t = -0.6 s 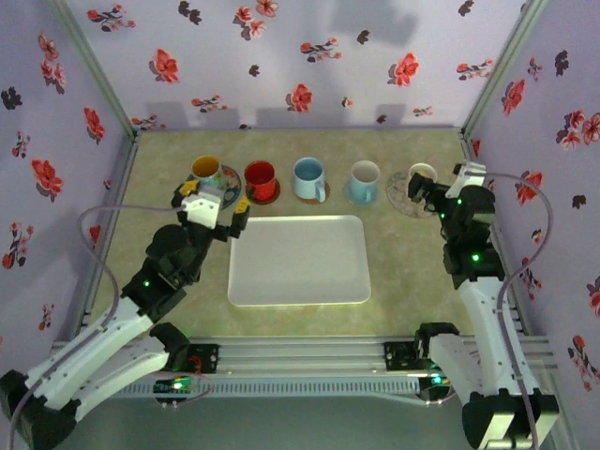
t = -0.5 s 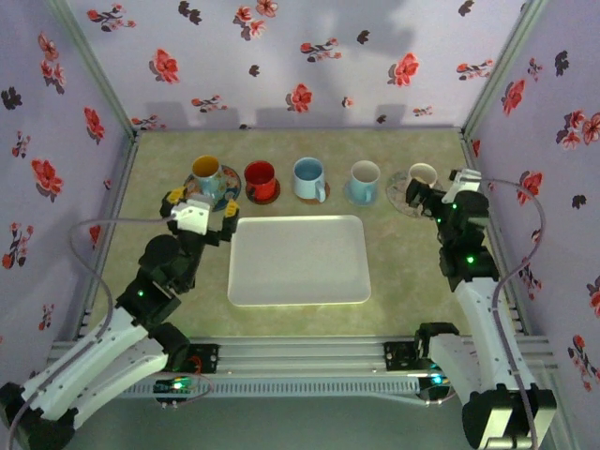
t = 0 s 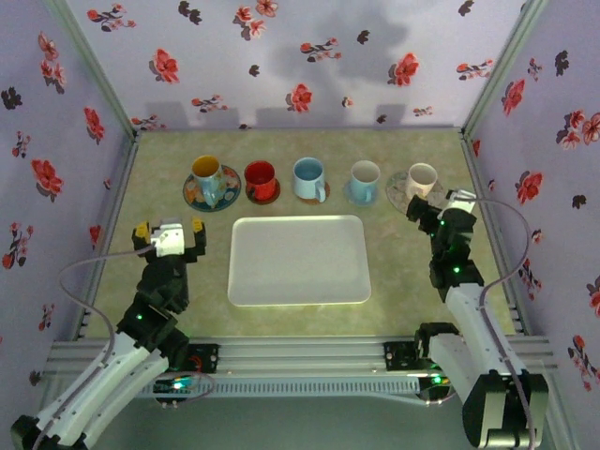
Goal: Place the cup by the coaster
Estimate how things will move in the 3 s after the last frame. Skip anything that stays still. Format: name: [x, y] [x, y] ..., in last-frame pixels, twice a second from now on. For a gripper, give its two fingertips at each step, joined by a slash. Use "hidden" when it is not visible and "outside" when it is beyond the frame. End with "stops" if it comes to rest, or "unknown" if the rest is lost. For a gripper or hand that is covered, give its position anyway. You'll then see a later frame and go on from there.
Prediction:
robot's left gripper: [149, 222]/[191, 218] [135, 244]/[172, 230] [141, 244]/[175, 231] [150, 219]/[183, 210] [157, 215]/[190, 209] stops
robot's right gripper: [423, 197]/[456, 209] [424, 208]/[456, 222] [420, 211]/[451, 224] [416, 205]/[447, 215] [410, 204]/[441, 212] [404, 205]/[436, 212] [404, 203]/[435, 210]

